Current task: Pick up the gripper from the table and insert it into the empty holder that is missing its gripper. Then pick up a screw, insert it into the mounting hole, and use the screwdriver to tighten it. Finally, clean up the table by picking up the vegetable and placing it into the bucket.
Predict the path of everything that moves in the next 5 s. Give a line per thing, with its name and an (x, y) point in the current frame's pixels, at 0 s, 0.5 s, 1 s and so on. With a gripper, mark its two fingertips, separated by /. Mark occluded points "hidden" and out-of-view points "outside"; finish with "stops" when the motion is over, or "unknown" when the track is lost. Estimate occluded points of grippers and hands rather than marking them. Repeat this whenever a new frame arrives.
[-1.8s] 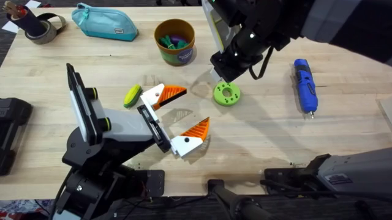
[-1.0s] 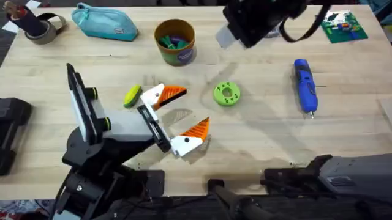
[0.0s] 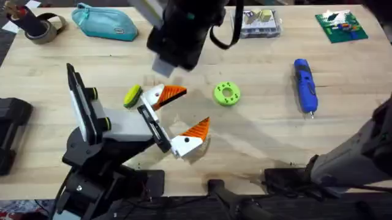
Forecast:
robot's right gripper: (164, 68)/(164, 68) (164, 79)/(164, 79) (163, 79)/(163, 79) (159, 86)/(159, 86) (159, 88)/(159, 88) (157, 89)/(157, 89) (157, 90)/(157, 90) (158, 90)/(158, 90) stops

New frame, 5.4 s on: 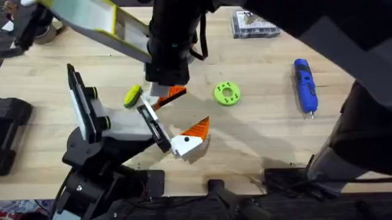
robot's right gripper: (156, 90)/(156, 90) (158, 91)/(158, 91) (157, 89)/(157, 89) (158, 90)/(158, 90) (158, 91)/(158, 91) (157, 91)/(157, 91) (158, 94)/(158, 94) (158, 94)/(158, 94) (159, 96)/(159, 93) (161, 104)/(164, 64) (176, 92)/(182, 52)

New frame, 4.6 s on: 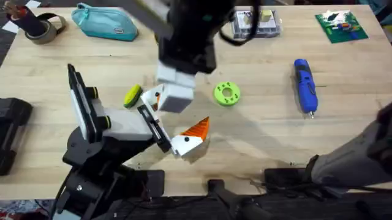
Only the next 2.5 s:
robot's right gripper: (164, 100)/(167, 58) (183, 93)/(189, 55) (186, 94)/(193, 57) (192, 99)/(196, 62) stops

